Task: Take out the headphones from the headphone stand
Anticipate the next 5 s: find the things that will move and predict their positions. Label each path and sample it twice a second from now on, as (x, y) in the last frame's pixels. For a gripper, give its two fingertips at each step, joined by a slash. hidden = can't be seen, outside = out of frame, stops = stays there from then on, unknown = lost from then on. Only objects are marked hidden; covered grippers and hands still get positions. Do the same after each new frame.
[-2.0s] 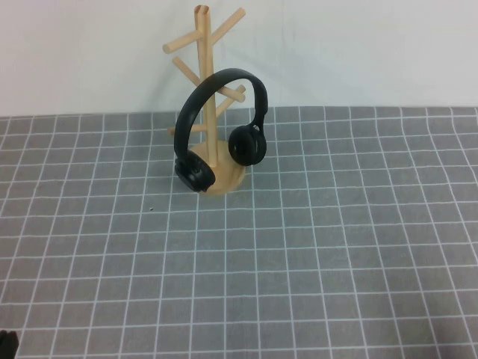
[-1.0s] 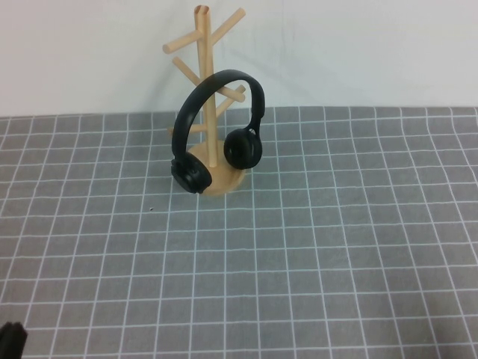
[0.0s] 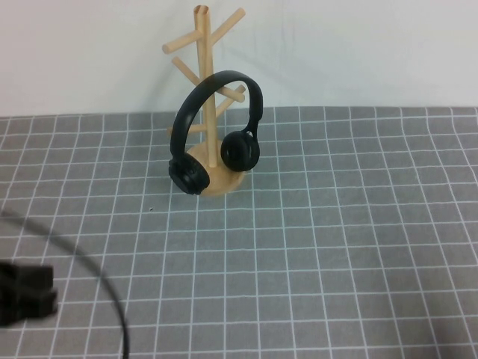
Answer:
black headphones: (216, 134) (217, 133) (217, 133) (216, 134) (218, 133) (218, 133) (217, 133) (221, 132) (225, 131) (222, 132) (220, 132)
robot's left gripper: (45, 277)/(45, 277) (153, 192)/(153, 192) (167, 132)/(196, 155) (179, 117)/(207, 142) (172, 104)/(200, 125) (178, 99)/(206, 118) (179, 102)/(204, 117) (186, 104)/(198, 111) (194, 101)/(195, 102) (196, 92)/(196, 92) (183, 88)/(206, 101)

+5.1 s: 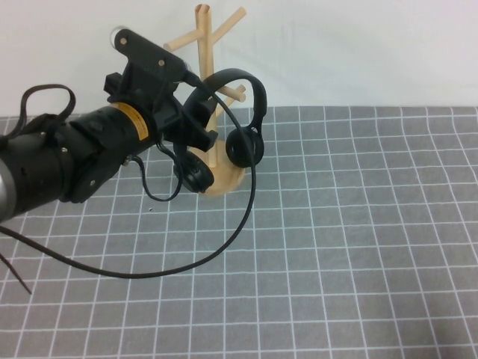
black headphones: (220, 132) (218, 132) (219, 132) (219, 132) (220, 133) (222, 133) (242, 133) (257, 183) (266, 257) (262, 259) (242, 259)
robot's left gripper: (180, 86)/(210, 103) (188, 95)/(220, 115) (182, 94)/(214, 111) (184, 96)/(208, 109) (190, 99)/(202, 106) (190, 99)/(202, 105) (204, 81)/(216, 89) (200, 168)/(214, 174) (232, 212)/(244, 216) (219, 211)/(244, 219) (211, 190)/(241, 201)

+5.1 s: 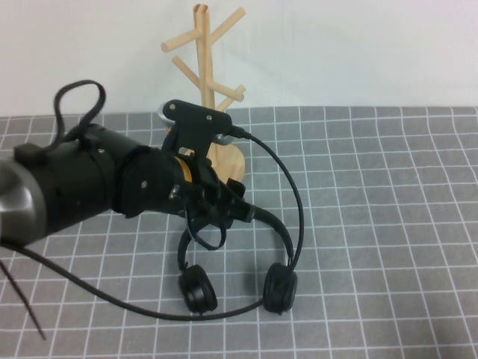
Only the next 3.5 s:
robot's left gripper: (207, 194)/(237, 206) (189, 162)/(189, 162) (135, 231)/(135, 231) (80, 228)/(80, 228) (1, 256)/(1, 256) outside outside outside

